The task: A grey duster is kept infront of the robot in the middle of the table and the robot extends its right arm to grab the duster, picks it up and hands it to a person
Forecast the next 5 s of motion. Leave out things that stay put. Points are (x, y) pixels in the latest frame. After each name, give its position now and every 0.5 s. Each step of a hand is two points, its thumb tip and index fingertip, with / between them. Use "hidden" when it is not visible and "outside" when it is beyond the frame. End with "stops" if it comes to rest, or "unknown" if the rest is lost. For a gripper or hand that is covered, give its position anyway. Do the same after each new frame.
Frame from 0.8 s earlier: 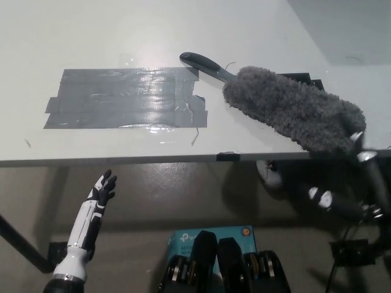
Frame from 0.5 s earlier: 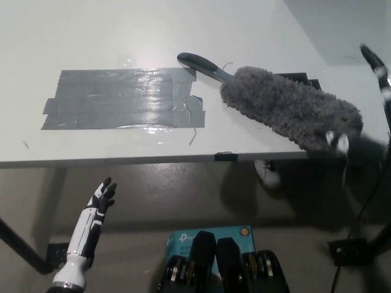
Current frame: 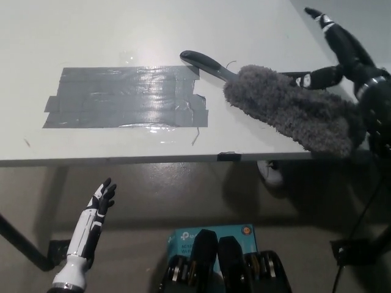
grey fluffy duster: (285, 104) (285, 104) (285, 104) (285, 104) (283, 100) (280, 93) (288, 89) (293, 83) (285, 97) (273, 109) (260, 107)
left robot hand: (109, 179)/(115, 185) (110, 176)/(116, 182) (110, 175)/(116, 181) (110, 173)/(116, 179) (111, 168)/(117, 174) (112, 163)/(118, 169) (111, 161)/(118, 167) (112, 163)/(117, 169) stops
right robot hand: (290, 82)/(306, 10) (268, 100)/(271, 42) (272, 117)/(277, 66) (274, 125)/(286, 78) (273, 117)/(287, 79) (271, 103)/(284, 73) (278, 89)/(294, 72) (283, 77)/(296, 75) (278, 88)/(279, 91) (268, 99)/(256, 103) (258, 96)/(236, 103)

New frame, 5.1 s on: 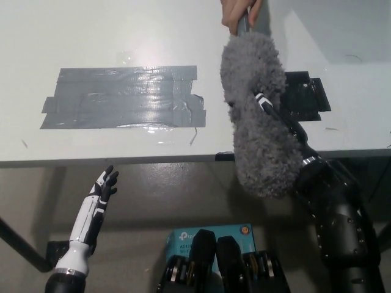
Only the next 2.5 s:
grey fluffy duster: (257, 104) (233, 52) hidden hidden hidden hidden
left robot hand: (112, 166)/(117, 172) (111, 164)/(117, 170) (111, 162)/(117, 168) (111, 164)/(116, 170) (110, 169)/(116, 175) (110, 174)/(115, 180)
right robot hand: (255, 93)/(233, 100) (267, 71)/(232, 52) (276, 59)/(235, 34) (272, 124)/(265, 97) (269, 178)/(279, 146) (268, 199)/(272, 164)

